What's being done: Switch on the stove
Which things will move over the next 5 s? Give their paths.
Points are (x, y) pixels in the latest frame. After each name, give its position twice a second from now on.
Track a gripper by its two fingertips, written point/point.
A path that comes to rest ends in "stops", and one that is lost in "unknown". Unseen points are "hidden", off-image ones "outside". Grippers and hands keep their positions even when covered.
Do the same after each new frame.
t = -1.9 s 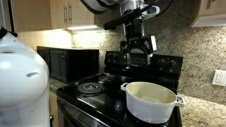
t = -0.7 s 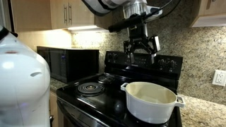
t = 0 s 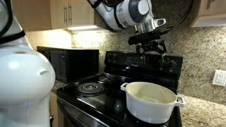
gripper: (162, 60)/(146, 61) (163, 58)/(147, 60) (172, 56)/(157, 57) (165, 56)/(152, 57) (173, 52)/(159, 54) (173, 54)/(159, 56) (164, 59)/(151, 61) (174, 61)/(161, 63) (178, 68)/(165, 69) (191, 63)/(176, 63) (191, 63)/(176, 63)

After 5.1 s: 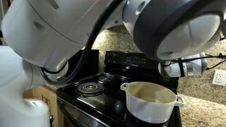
gripper: (191, 63)/(176, 63) (191, 63)/(176, 63) (191, 63)/(176, 63) (191, 63)/(176, 63) (179, 60)/(166, 60) (177, 60)/(164, 59) (178, 61)/(165, 61) stops

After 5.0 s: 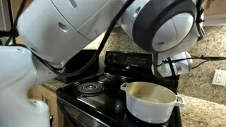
gripper: (179, 62)/(166, 62) (177, 65)/(166, 65) (176, 66)/(168, 66) (176, 64)/(166, 63) (179, 59)/(167, 58) (176, 63)/(164, 61) (176, 64)/(164, 63) (177, 68)/(169, 67) (173, 67)/(170, 66) (176, 65)/(167, 64) (174, 64)/(169, 64)

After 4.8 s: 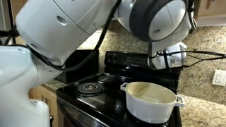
gripper: (176, 64)/(168, 64) (174, 64)/(171, 64) (174, 64)/(171, 64) (173, 64)/(170, 64) (173, 64)/(170, 64) (173, 64)/(170, 64) (173, 65)/(170, 63) stops

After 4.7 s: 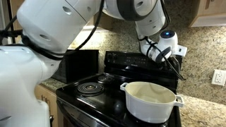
gripper: (172, 65)/(170, 63) (170, 66)/(166, 62) (166, 67)/(161, 59) (160, 68)/(154, 61) (160, 71)/(152, 66) (160, 72)/(150, 69) (162, 71)/(151, 70) (164, 61)/(153, 60) (160, 44)/(147, 42) (149, 48)/(134, 46) (133, 61)/(119, 59)

